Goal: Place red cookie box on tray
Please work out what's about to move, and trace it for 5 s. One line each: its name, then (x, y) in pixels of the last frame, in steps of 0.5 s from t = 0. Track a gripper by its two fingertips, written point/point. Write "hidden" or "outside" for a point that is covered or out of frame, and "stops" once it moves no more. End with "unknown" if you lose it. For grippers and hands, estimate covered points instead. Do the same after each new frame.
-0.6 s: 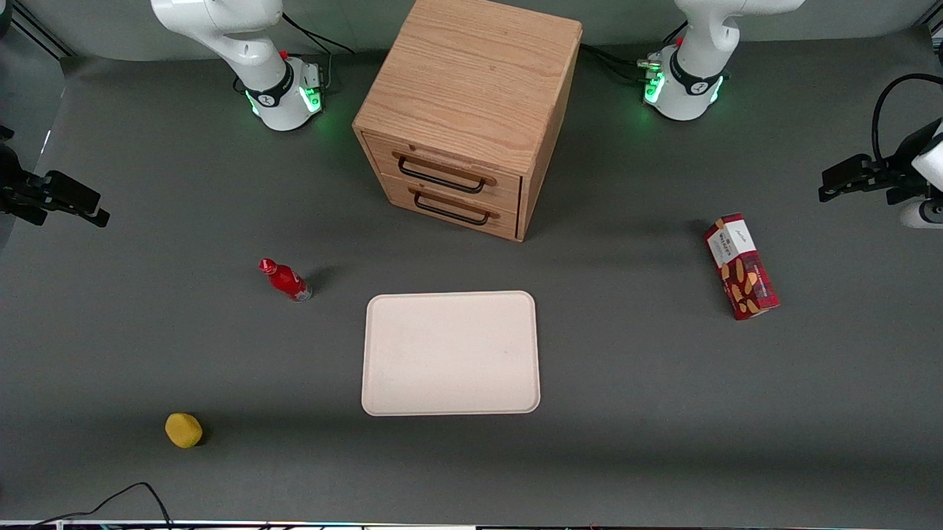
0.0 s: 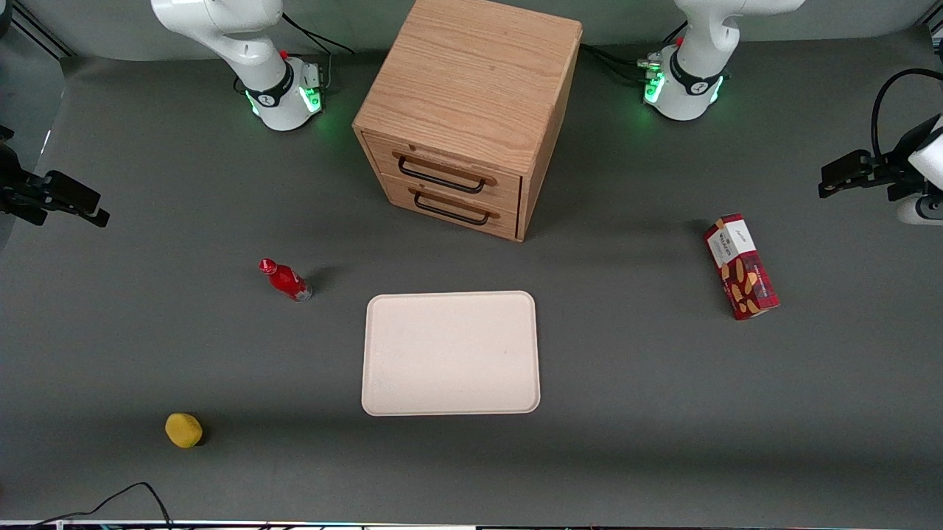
red cookie box: (741, 266) (741, 266) (741, 266) (741, 266) (741, 266) (742, 266) (768, 230) (774, 195) (699, 207) (589, 265) (522, 312)
gripper: (825, 191)/(890, 193) (807, 214)/(866, 215) (770, 260)/(819, 259) (742, 268)/(784, 264) (732, 270)/(771, 266) (741, 271)/(753, 270) (759, 243)/(771, 241) (793, 190)/(809, 189) (699, 207)/(714, 205) (573, 290)/(586, 283) (510, 318)/(522, 312)

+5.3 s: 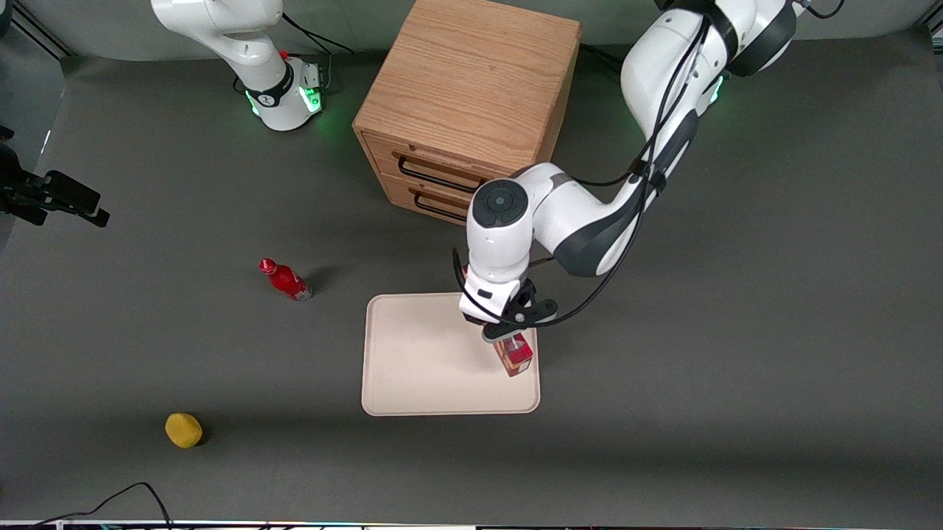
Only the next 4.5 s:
gripper: (492, 325)/(504, 320) (495, 341)/(508, 337) (496, 343)/(509, 339) (490, 344)/(516, 336) (489, 341)/(530, 330) (537, 303)/(588, 301) (642, 268)/(697, 272) (731, 231)/(788, 235) (791, 216)/(850, 217) (824, 210)/(890, 211)

